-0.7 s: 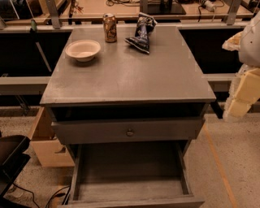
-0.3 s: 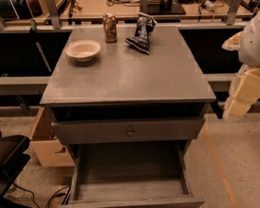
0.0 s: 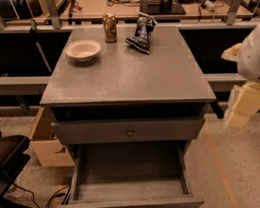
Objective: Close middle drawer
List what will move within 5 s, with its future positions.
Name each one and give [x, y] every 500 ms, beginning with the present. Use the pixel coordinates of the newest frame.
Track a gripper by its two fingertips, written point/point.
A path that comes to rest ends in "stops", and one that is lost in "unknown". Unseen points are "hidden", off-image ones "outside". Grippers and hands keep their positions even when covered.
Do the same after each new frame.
robot gripper: [222, 56]/[227, 128] [224, 86]/[231, 168] [210, 128]/[220, 206] [210, 137]/[220, 206] [207, 162]/[216, 206] [203, 196]/[211, 206] outside [195, 206]/[197, 206] [188, 206]/[191, 206] [177, 206]/[180, 206] [169, 205]/[171, 206]

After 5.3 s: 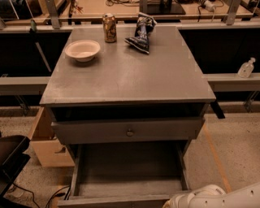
gray wooden drawer with knob: [130, 176] [130, 173] [130, 171] [129, 167] [129, 164] [128, 161] [128, 160] [128, 159] [128, 157] [128, 156] [128, 154]
robot gripper: [165, 204]/[167, 206] [161, 200]/[162, 206] [154, 194]/[156, 206] [151, 188]/[151, 201] [146, 184]/[147, 195] [142, 179]/[141, 191] [140, 177]/[140, 188] [141, 175]/[141, 186] [143, 170]/[143, 180] [143, 169]/[143, 179] [146, 162]/[145, 172]

